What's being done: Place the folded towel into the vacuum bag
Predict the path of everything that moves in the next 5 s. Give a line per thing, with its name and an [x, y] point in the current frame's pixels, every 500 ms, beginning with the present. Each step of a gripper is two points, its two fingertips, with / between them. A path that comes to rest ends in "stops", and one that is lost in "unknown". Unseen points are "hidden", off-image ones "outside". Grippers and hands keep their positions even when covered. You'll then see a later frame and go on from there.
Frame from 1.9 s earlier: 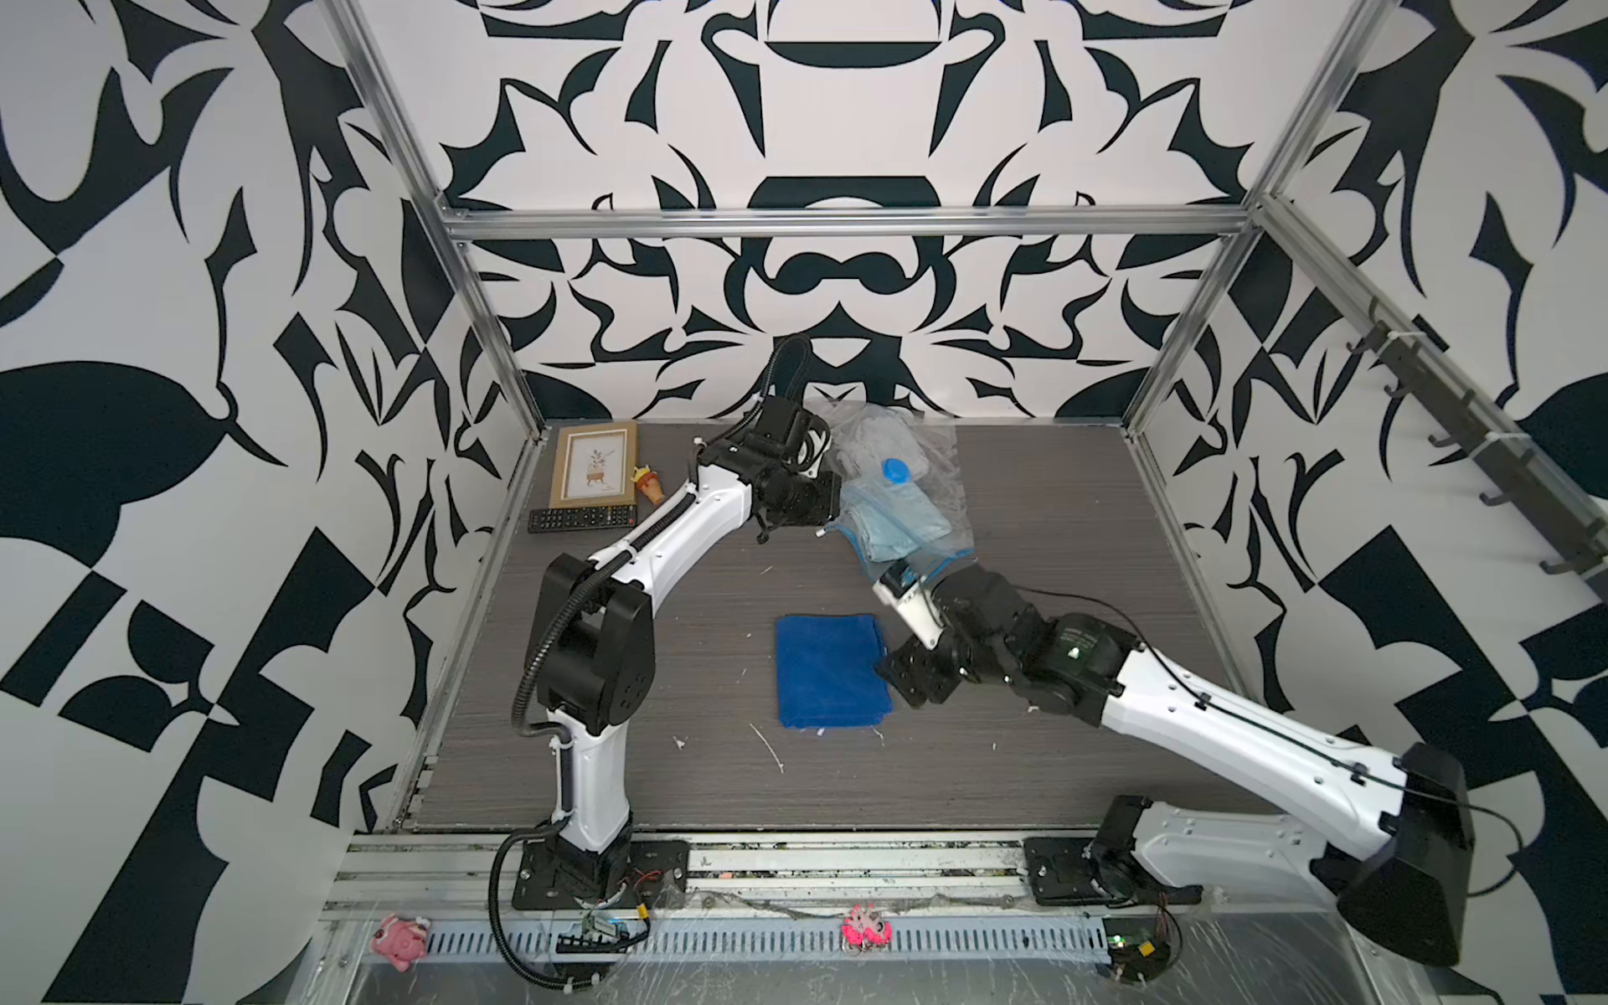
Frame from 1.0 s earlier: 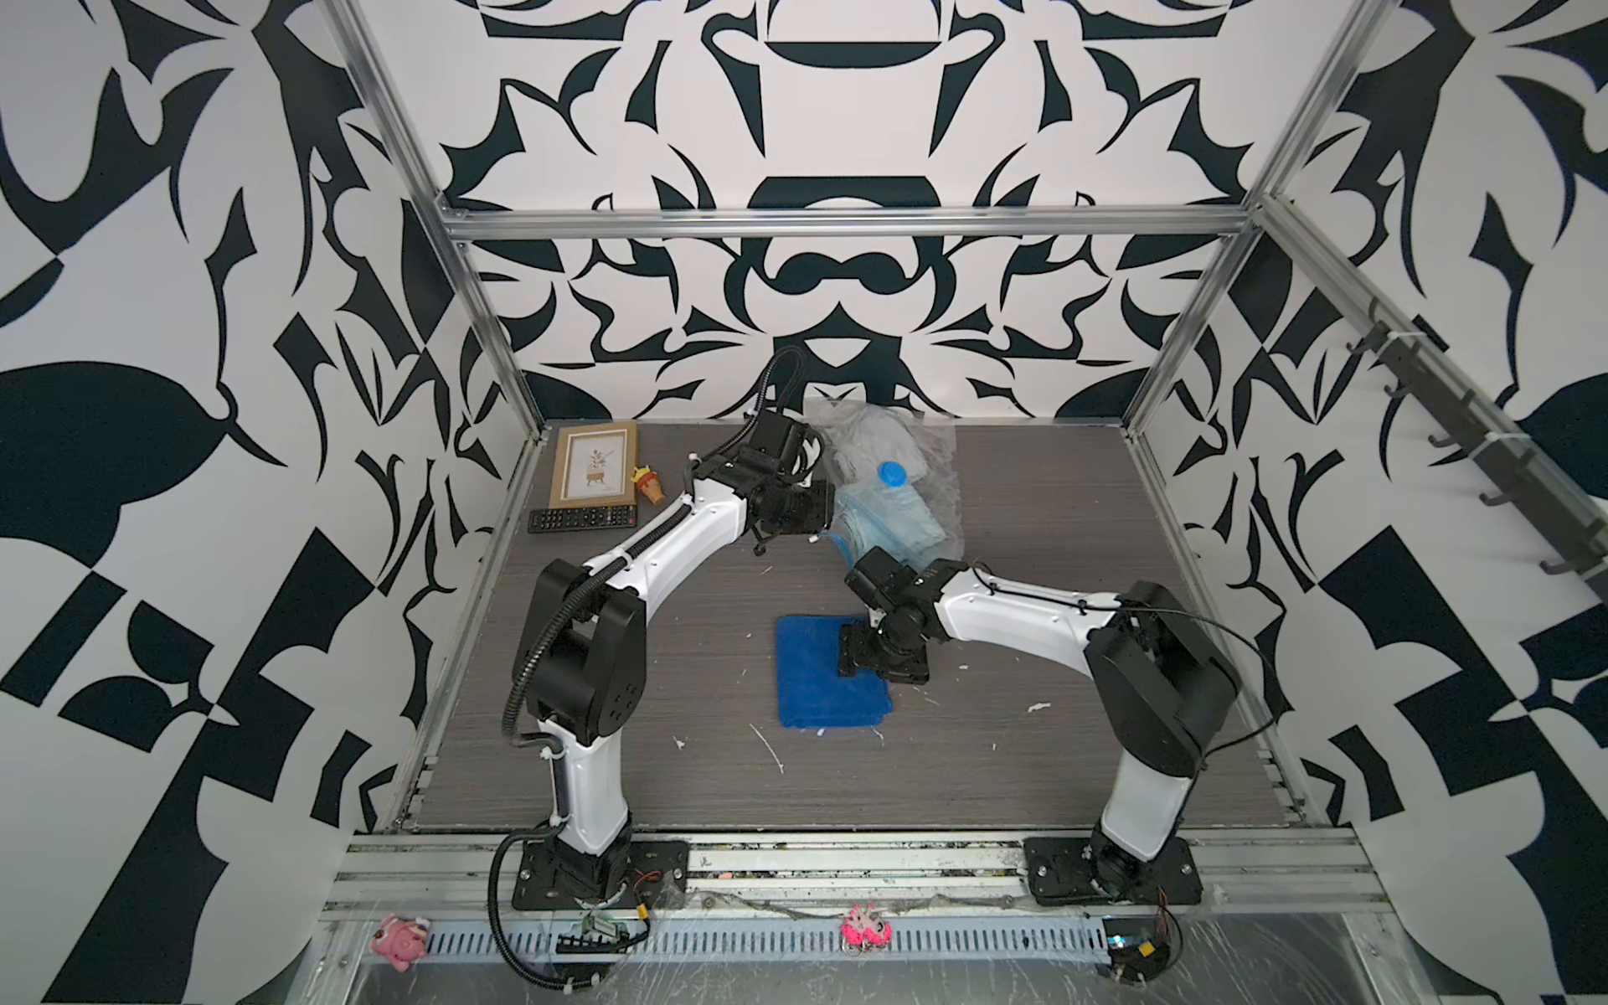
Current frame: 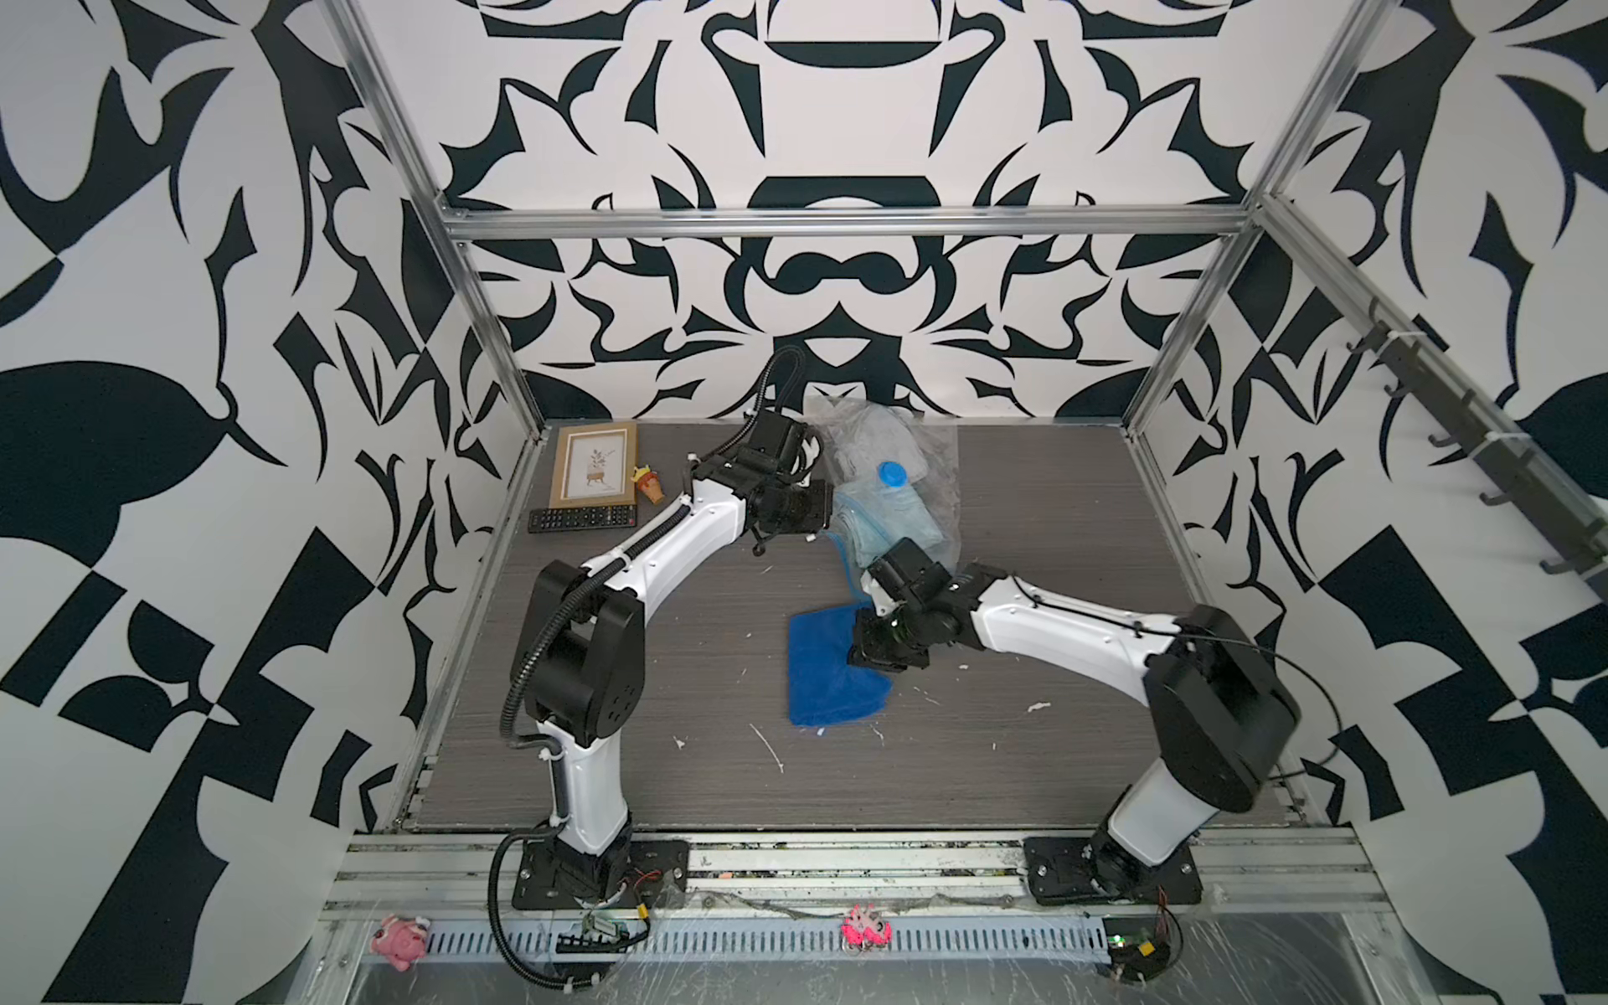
folded blue towel: [842, 663] [927, 611] [935, 586] [943, 562] [957, 538] [982, 546] [1001, 556] [999, 552] [1001, 536] [1003, 526] [997, 520]
left gripper: [837, 518]/[832, 525] [844, 515]/[839, 523] [867, 515]/[862, 523] [889, 515]/[884, 524] [912, 515]/[907, 525] [923, 523]/[918, 533] [949, 541]/[944, 551] [959, 545]/[954, 555] stops
right gripper: [849, 651]/[852, 661] [932, 600]/[935, 611] [946, 574]/[948, 585] [959, 548]/[962, 558] [977, 520]/[980, 530] [1007, 528]/[1009, 539] [1021, 538]/[1023, 548] [1002, 536]/[1003, 546] [994, 522]/[994, 532] [998, 510]/[995, 520] [979, 509]/[976, 519]

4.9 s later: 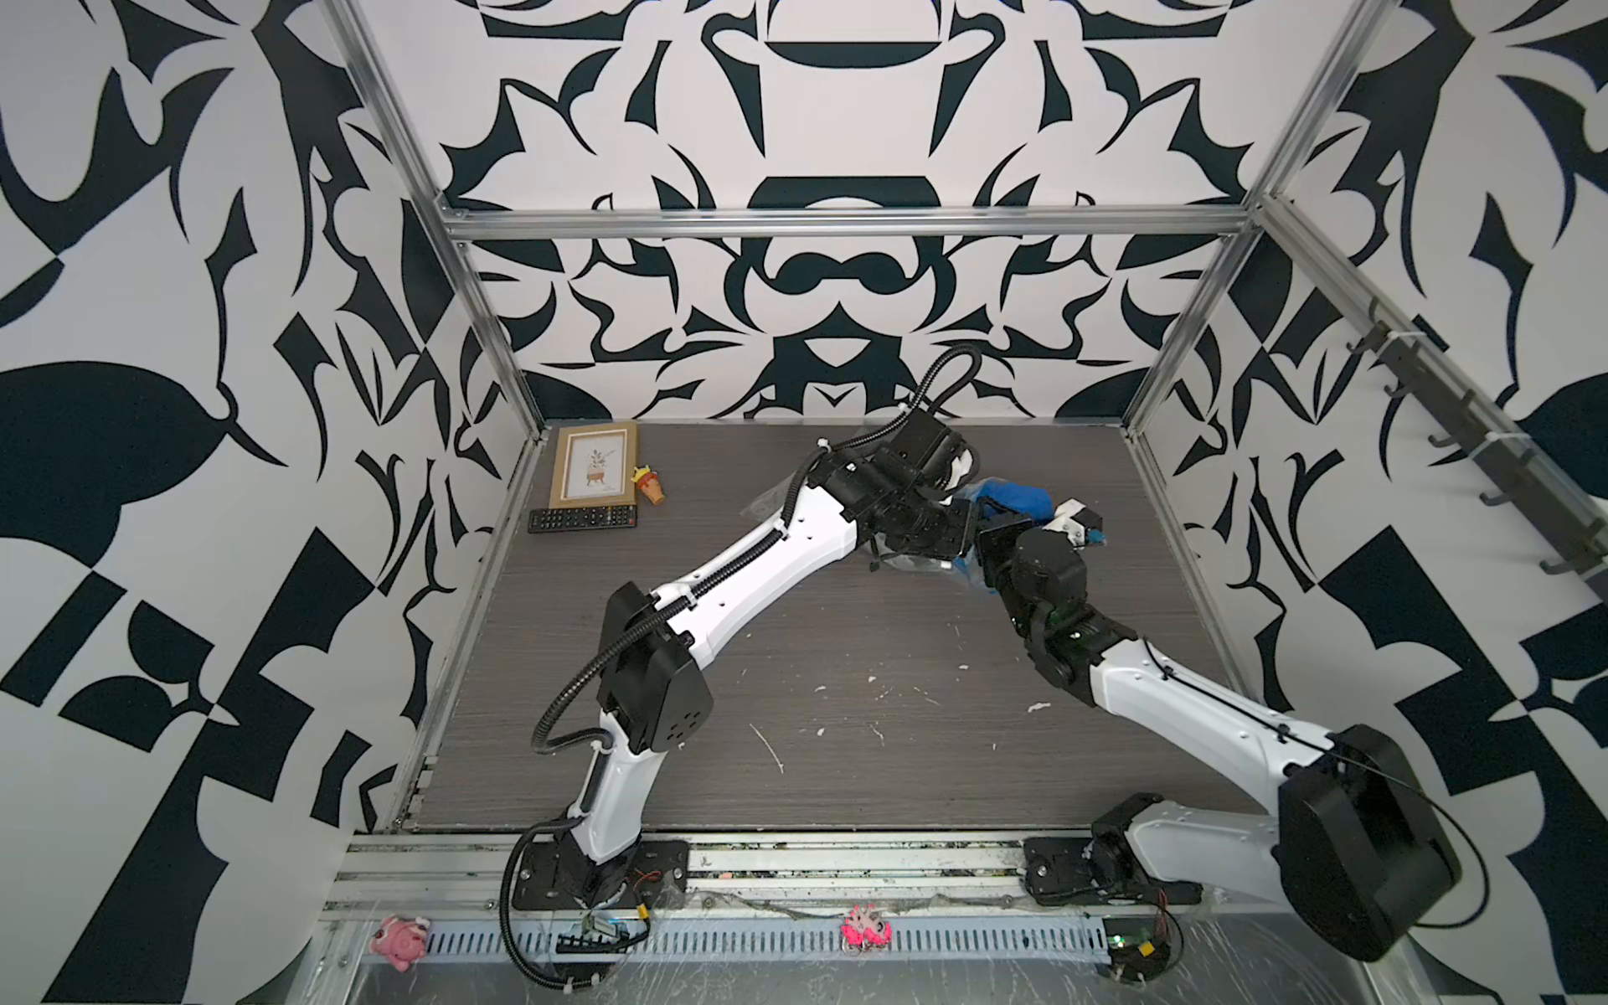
folded blue towel: [997, 520] [995, 521] [992, 530] [990, 540] [988, 555] [984, 560] [974, 559] [967, 549] stops
right gripper: [980, 510]/[977, 520] [975, 506]/[972, 516] [974, 514]/[968, 525] [972, 523]/[965, 535] [1001, 530]/[994, 542] [1013, 542]/[1005, 553] [994, 552]/[988, 562] [985, 542]/[980, 552] [977, 534]/[972, 544] [1000, 523]/[994, 533] [1022, 525]/[1016, 535]

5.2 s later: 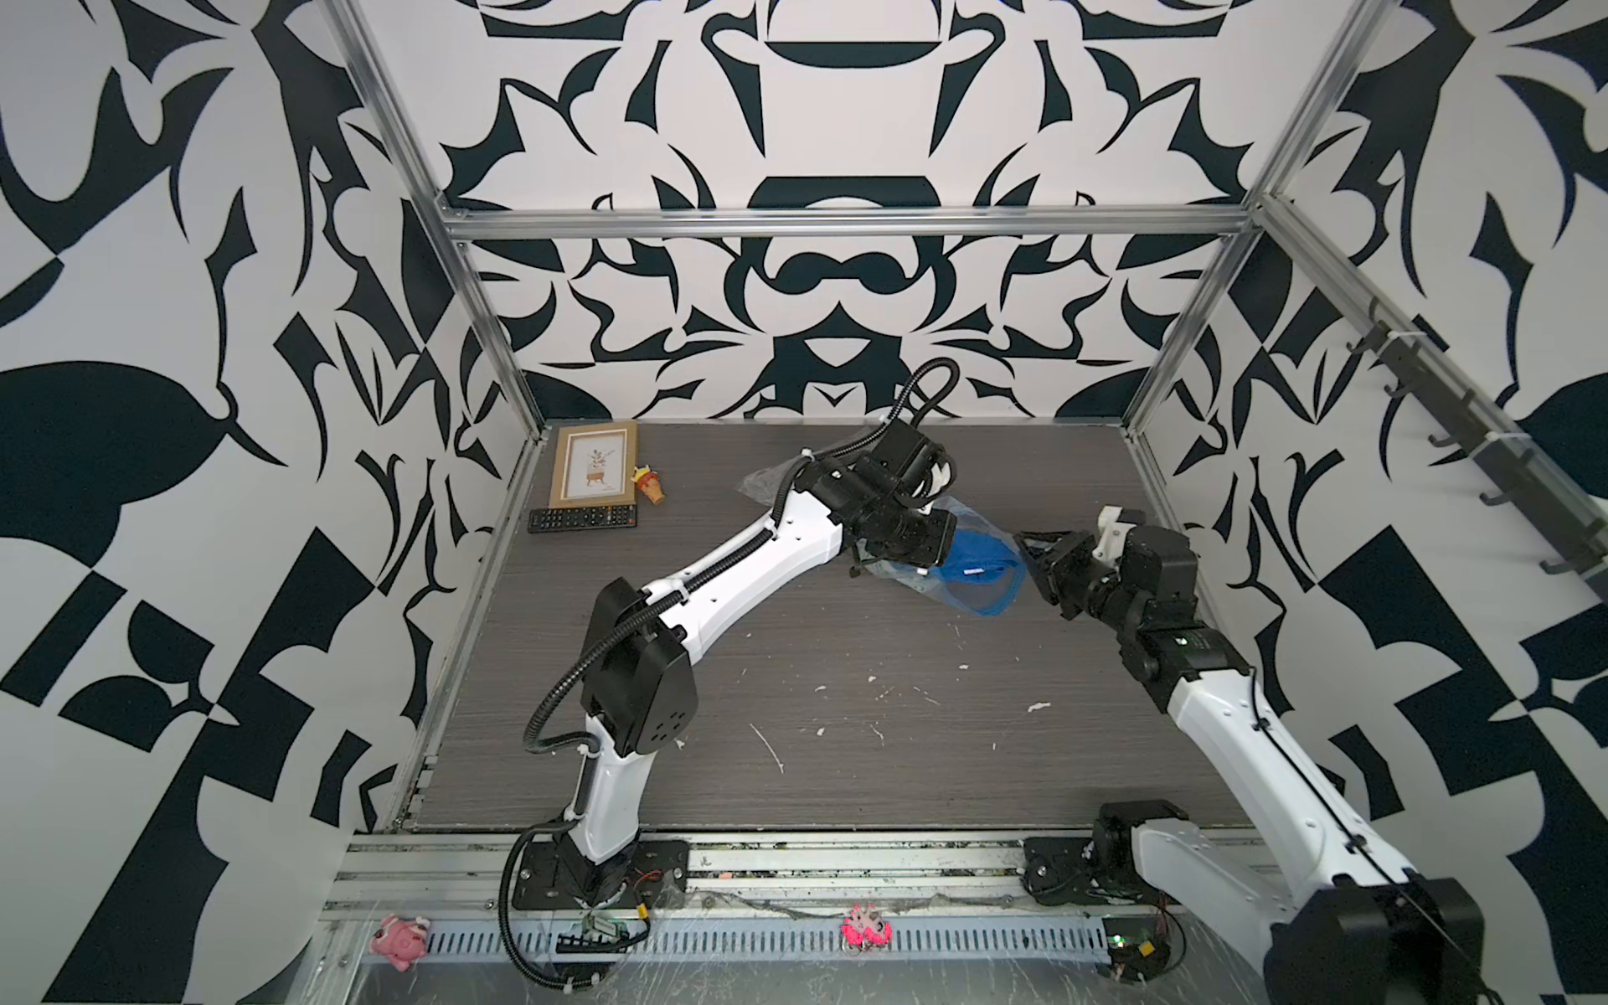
folded blue towel: [962, 550] [957, 549] [951, 543] [946, 547] [937, 563] [925, 583] [915, 601] [907, 616] stops
clear vacuum bag with blue zip: [892, 523] [889, 522] [886, 520] [882, 523] [886, 532] [883, 539] [879, 553] [876, 564] stops
left gripper: [947, 550]/[942, 560] [948, 550]/[942, 560] [950, 549]/[945, 559] [940, 553]/[935, 563] [915, 564]/[910, 574] [899, 594]/[894, 604] [884, 626]/[878, 636] [864, 657]/[857, 667] [854, 662]/[849, 672] [848, 652]/[843, 662] [845, 645]/[840, 655]
right gripper: [1023, 530]/[1018, 540] [979, 552]/[974, 562] [973, 546]/[968, 556] [992, 534]/[987, 546] [1022, 539]/[1018, 554] [1007, 565]/[1005, 580] [1002, 572]/[1000, 587] [1001, 577]/[998, 591] [996, 611]/[994, 624] [980, 654]/[976, 666] [1001, 644]/[996, 656]

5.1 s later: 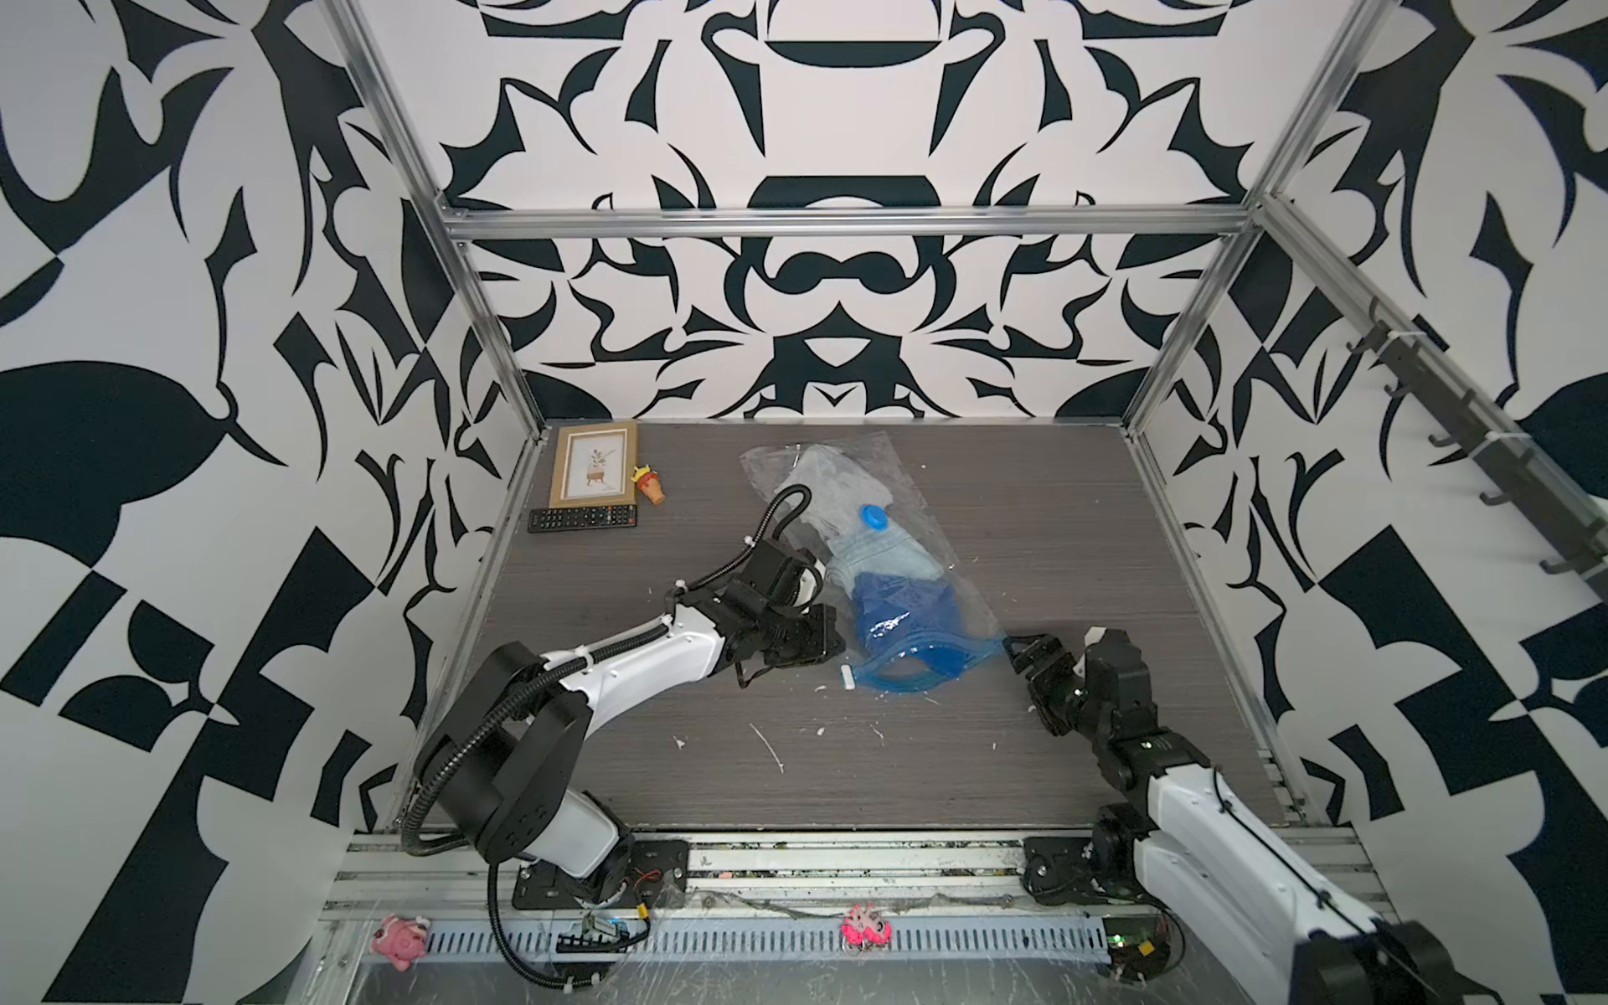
folded blue towel: [907, 618] [907, 618] [917, 568] [914, 453] [912, 391] [906, 390] [889, 508] [875, 573] [864, 601] stops
clear vacuum bag with blue zip: [874, 565] [874, 565] [889, 530] [906, 462] [896, 420] [900, 399] [889, 500] [880, 559] [872, 590] stops
left gripper: [844, 643]/[839, 653] [844, 638]/[839, 648] [842, 573]/[839, 583] [807, 452]/[804, 462] [810, 375]/[807, 383] [820, 339]/[818, 349] [812, 499]/[810, 509] [804, 595]/[802, 606] [795, 649]/[794, 661] [794, 671]/[793, 683] [798, 671]/[796, 682]
right gripper: [1010, 636]/[1005, 648] [987, 608]/[985, 621] [1000, 553]/[997, 563] [1016, 422]/[1014, 432] [1020, 320]/[1017, 330] [1014, 280]/[1012, 291] [997, 464]/[996, 474] [988, 561]/[988, 572] [986, 600]/[984, 612] [978, 619]/[976, 631] [966, 624]/[966, 635]

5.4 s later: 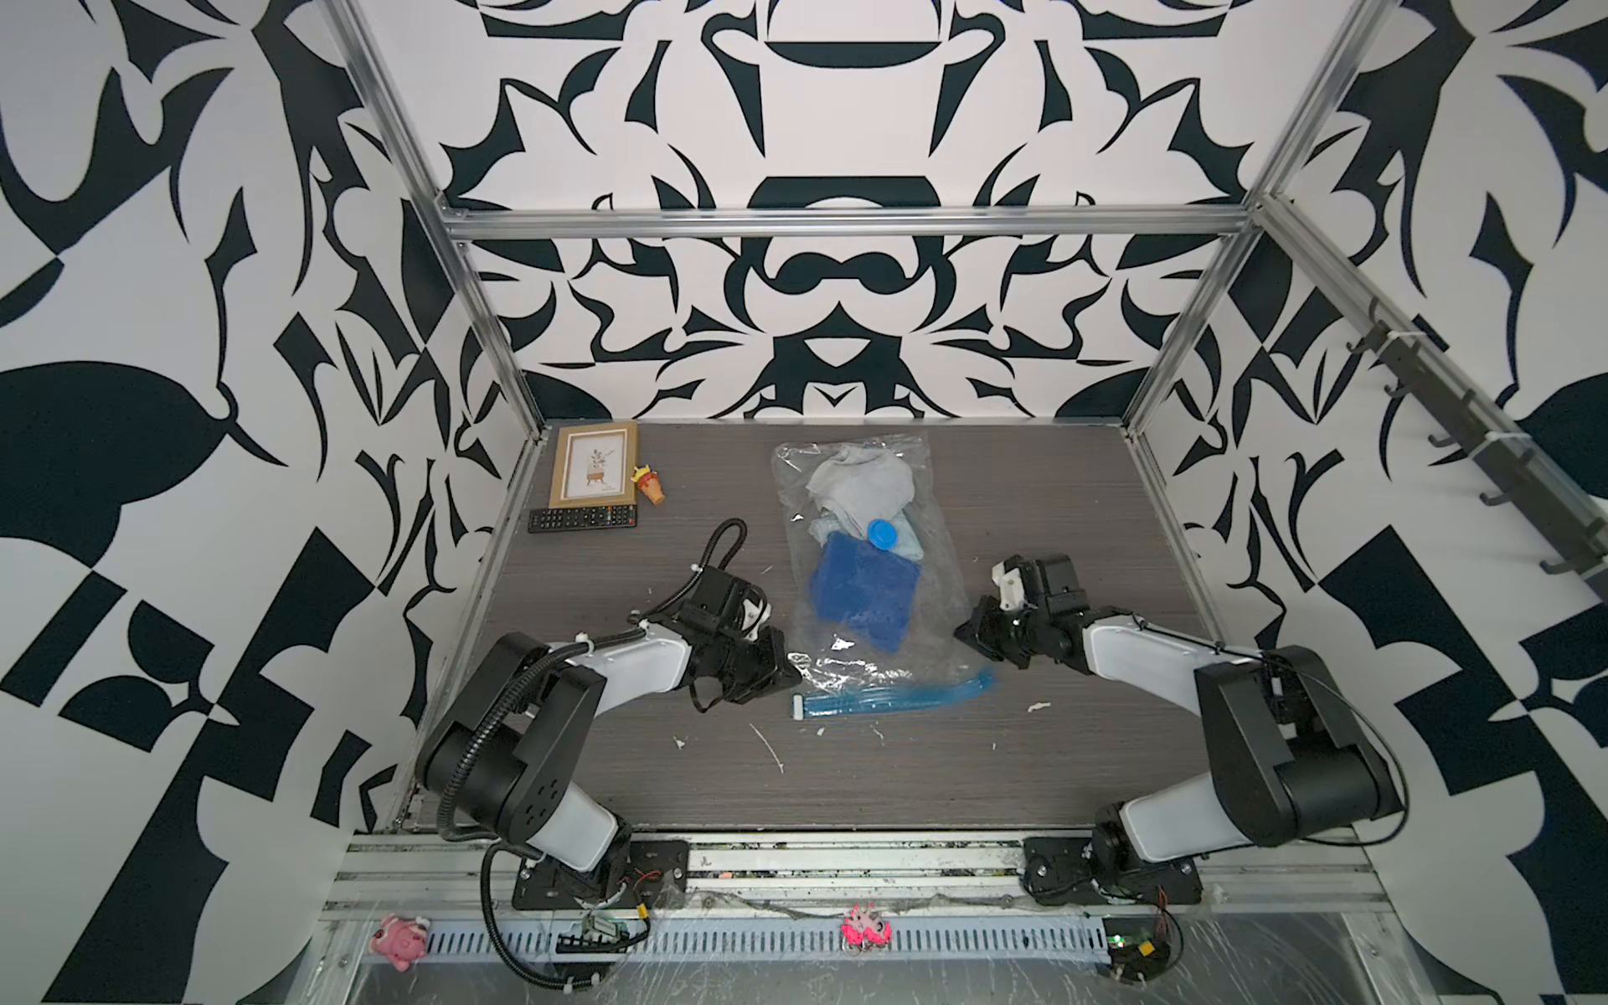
folded blue towel: [864, 590] [862, 553] [887, 535] stops
clear vacuum bag with blue zip: [869, 578] [864, 540] [887, 523] stops
left gripper: [801, 671]/[799, 681] [819, 628]/[817, 638] [882, 606]/[877, 616] [897, 606]/[892, 613] [893, 612]/[888, 619] [888, 611]/[883, 619] stops
right gripper: [957, 628]/[957, 638] [967, 548]/[965, 560] [1000, 598]/[995, 611] [950, 641]/[942, 653] [912, 626]/[904, 636] [901, 615]/[893, 623] stops

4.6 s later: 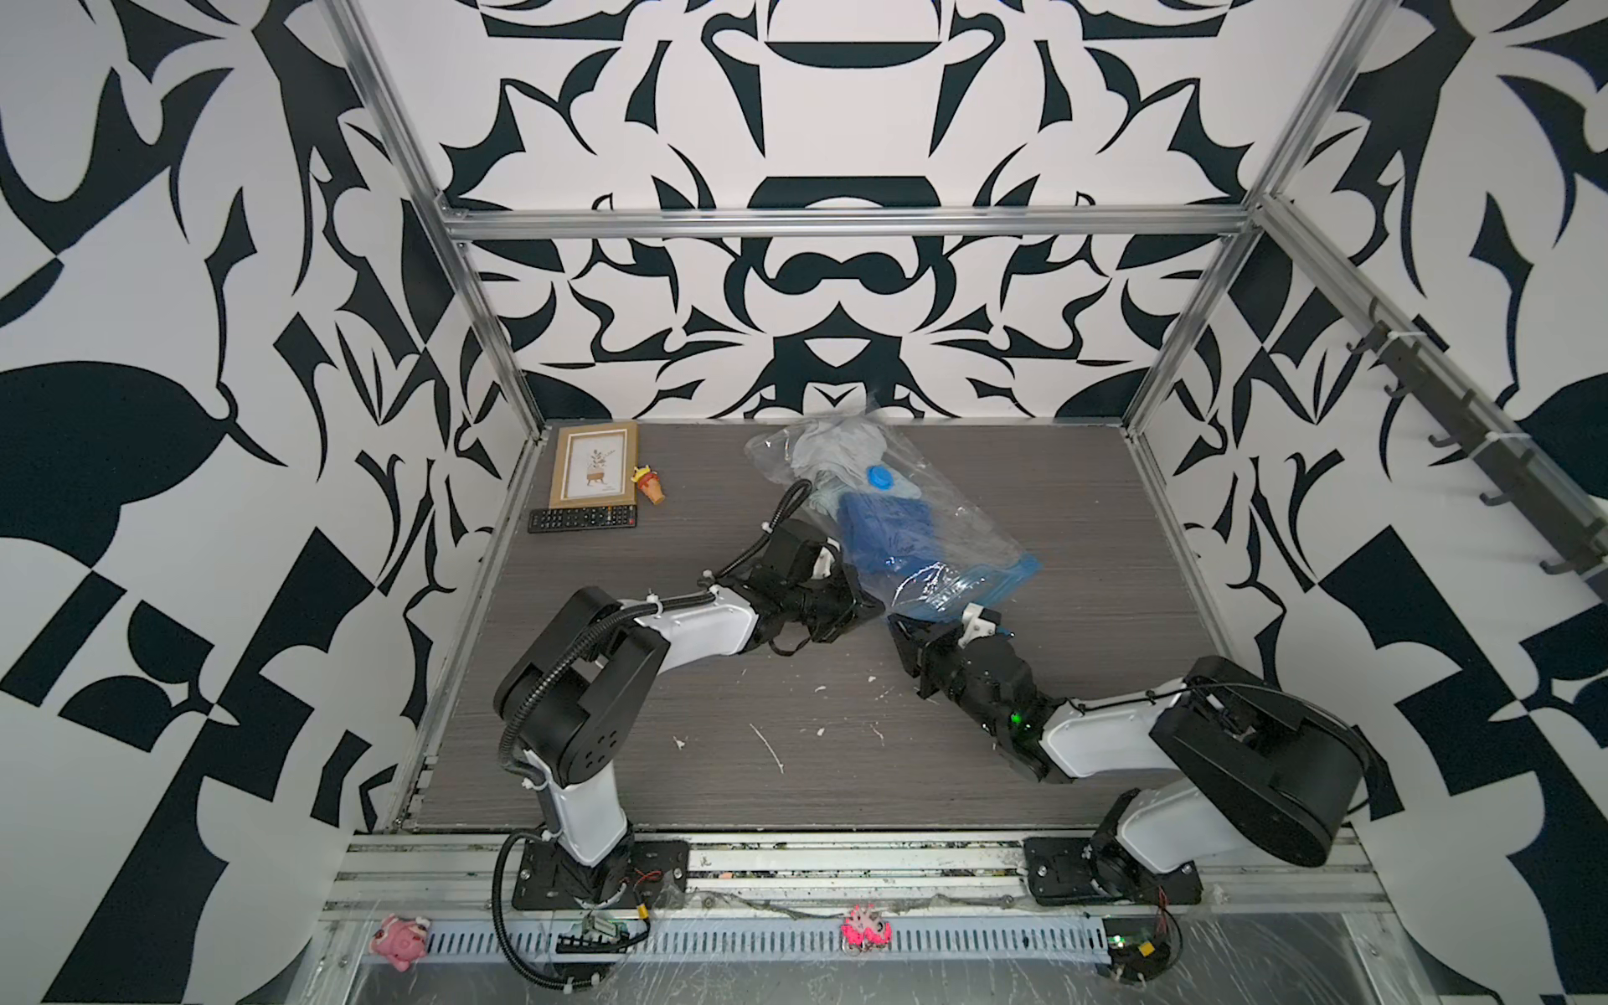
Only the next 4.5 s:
left gripper: [884, 603]/[879, 613] [882, 603]/[877, 613] [879, 606]/[874, 616] [879, 608]/[874, 618] [871, 609]/[866, 619] [857, 619]/[852, 629] [849, 631]/[844, 641] stops

